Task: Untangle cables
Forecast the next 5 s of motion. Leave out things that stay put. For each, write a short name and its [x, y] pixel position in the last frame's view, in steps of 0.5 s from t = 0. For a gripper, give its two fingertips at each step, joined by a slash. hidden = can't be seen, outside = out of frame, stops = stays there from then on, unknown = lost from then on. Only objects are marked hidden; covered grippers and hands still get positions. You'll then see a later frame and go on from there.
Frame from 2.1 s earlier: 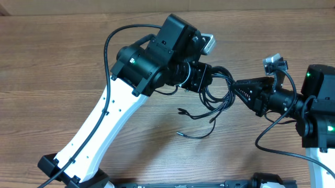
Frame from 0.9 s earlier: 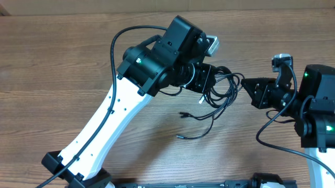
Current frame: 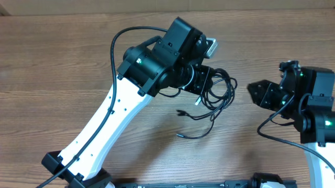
black cable bundle: [217, 98] [214, 98] [215, 100] [218, 103] [223, 105] [223, 106] [207, 107] [211, 110] [213, 110] [214, 109] [210, 106]
robot's left gripper: [210, 84]/[210, 84] [208, 85]/[208, 85] [212, 88]/[212, 88] [219, 90]/[219, 90] [225, 95]/[225, 95] [223, 96]/[223, 96] [204, 94]/[204, 94] [212, 100]/[212, 100] [216, 100]/[217, 100] [211, 93]/[211, 93] [203, 88]/[203, 88]
robot's right gripper: [248, 87]/[260, 90] [231, 90]/[243, 87] [235, 84]/[247, 82] [236, 81]/[249, 79] [246, 82]/[260, 86] [245, 95]/[261, 103] [234, 94]/[248, 94] [227, 105]/[236, 96] [231, 100]/[232, 99] [232, 98]/[232, 98] [244, 90]/[245, 90]

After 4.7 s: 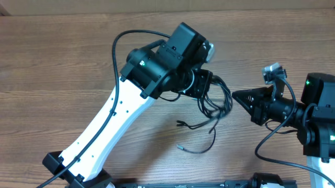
robot's left gripper: [207, 89]/[207, 89] [203, 88]/[203, 88] [212, 92]/[212, 92] [214, 92]/[214, 92] [217, 88]/[217, 88] [222, 89]/[222, 89] [222, 88]/[222, 88] [219, 92]/[219, 92] [212, 88]/[213, 88] [216, 89]/[216, 89] [226, 95]/[226, 95]
robot's right gripper: [235, 94]/[235, 94] [236, 92]/[245, 90] [227, 100]/[233, 93] [227, 99]/[233, 92] [229, 98]/[232, 95] [229, 95]/[230, 94] [244, 89]/[244, 89] [250, 93]/[253, 94] [233, 94]/[240, 92] stops

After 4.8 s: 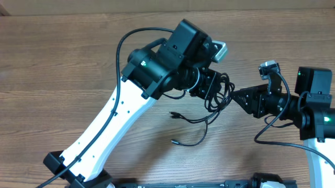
black cable bundle: [213, 104] [212, 107] [212, 108] [214, 106] [213, 103] [203, 102] [208, 109] [206, 108] [204, 106] [205, 107] [210, 111]
robot's left gripper: [220, 89]/[220, 89] [221, 94]/[221, 94] [219, 95]/[220, 95] [220, 94]/[220, 94] [212, 86]/[212, 86] [200, 87]/[200, 87] [211, 95]/[211, 95] [205, 91]/[205, 91] [202, 88]/[202, 88] [209, 94]/[209, 94] [208, 93]/[209, 93]
robot's right gripper: [232, 94]/[239, 92] [230, 95]/[236, 91] [230, 96]/[230, 96] [238, 91]/[238, 91] [243, 93]/[243, 93] [234, 95]/[247, 93] [227, 101]/[229, 98] [228, 101]/[228, 101] [251, 97]/[251, 97] [224, 104]/[231, 96] [227, 100]/[227, 100]

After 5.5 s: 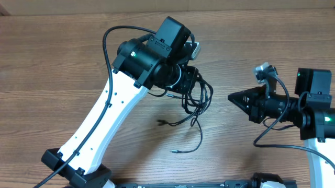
black cable bundle: [195, 103] [207, 101] [212, 99] [212, 98] [208, 101] [211, 107] [213, 113] [215, 118] [213, 117] [210, 116] [207, 112]
robot's left gripper: [192, 86]/[192, 86] [207, 86]/[207, 86] [210, 80]/[210, 80] [210, 81]/[210, 81] [208, 85]/[208, 85] [218, 94]/[218, 94] [218, 104]/[219, 104] [221, 116]/[221, 116] [204, 100]/[204, 100] [210, 109]/[210, 109] [207, 100]/[207, 100]
robot's right gripper: [230, 97]/[230, 97] [232, 96]/[239, 94] [232, 98]/[238, 96] [230, 97]/[236, 95] [231, 94]/[237, 92] [231, 94]/[237, 92] [232, 93]/[238, 90] [233, 89]/[240, 88] [228, 97]/[233, 93] [222, 108]/[227, 96] [225, 105]/[225, 105]

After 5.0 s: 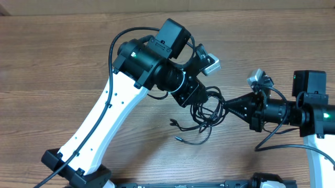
black cable bundle: [207, 112] [203, 108] [197, 102] [203, 103] [204, 107] [207, 108] [208, 109] [208, 110] [208, 111] [207, 111] [205, 111]
robot's left gripper: [207, 100]/[207, 100] [198, 89]/[198, 89] [198, 87]/[198, 87] [206, 90]/[206, 90] [213, 94]/[213, 94] [215, 95]/[215, 95] [210, 92]/[210, 92] [200, 86]/[200, 86] [213, 93]/[214, 93] [216, 92]/[216, 92] [201, 91]/[201, 91]
robot's right gripper: [225, 105]/[225, 105] [225, 107]/[225, 107] [226, 104]/[237, 96] [228, 97]/[241, 90] [229, 97]/[242, 91] [223, 106]/[231, 95] [226, 102]/[226, 102] [227, 102]/[233, 97] [224, 105]/[233, 94] [224, 111]/[226, 105] [225, 103]/[225, 103]

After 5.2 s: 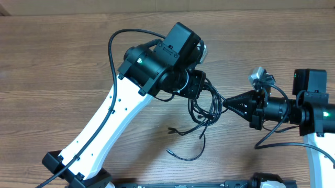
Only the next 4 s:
black cable bundle: [204, 111] [213, 111] [202, 109] [206, 109] [207, 110] [207, 110] [207, 109] stops
robot's left gripper: [198, 89]/[198, 89] [216, 96]/[216, 96] [205, 90]/[205, 90] [209, 90]/[209, 90] [211, 93]/[211, 93] [212, 94]/[212, 94] [220, 94]/[220, 94] [219, 95]/[219, 95] [215, 93]/[215, 93]
robot's right gripper: [224, 103]/[224, 103] [237, 92]/[237, 92] [231, 98]/[246, 95] [228, 97]/[244, 92] [226, 98]/[246, 91] stops

